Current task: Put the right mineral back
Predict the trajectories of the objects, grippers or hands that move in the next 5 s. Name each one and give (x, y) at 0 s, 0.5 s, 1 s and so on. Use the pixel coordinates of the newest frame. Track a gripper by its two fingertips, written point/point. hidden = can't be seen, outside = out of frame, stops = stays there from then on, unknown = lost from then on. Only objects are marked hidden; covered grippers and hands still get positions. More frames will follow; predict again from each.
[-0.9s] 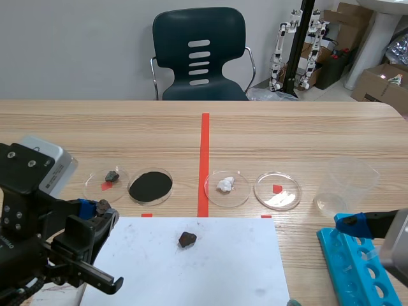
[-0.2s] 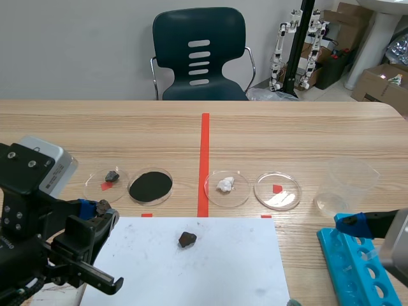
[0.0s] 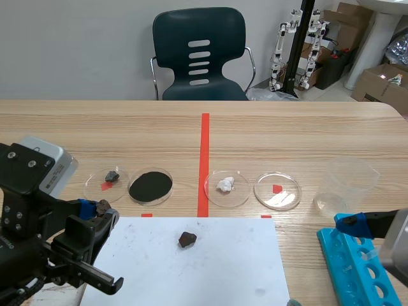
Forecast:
robot's left gripper: (98, 210)/(107, 214) (98, 214)/(107, 217) (134, 205)/(142, 208) (190, 210)/(198, 212) (239, 217)/(247, 220) (229, 231)/(236, 234) (241, 237)/(248, 241) (243, 234)/(251, 238) (244, 237)/(251, 241) (238, 232)/(257, 242) (224, 217)/(275, 241)

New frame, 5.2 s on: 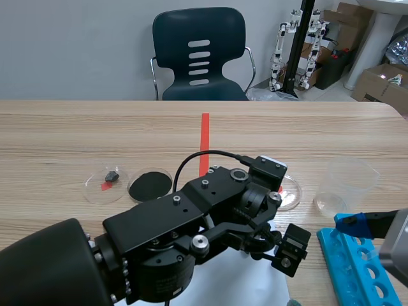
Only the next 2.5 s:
robot's left gripper: (225, 218)/(275, 241) (222, 209)/(274, 233) (219, 205)/(270, 229) stops

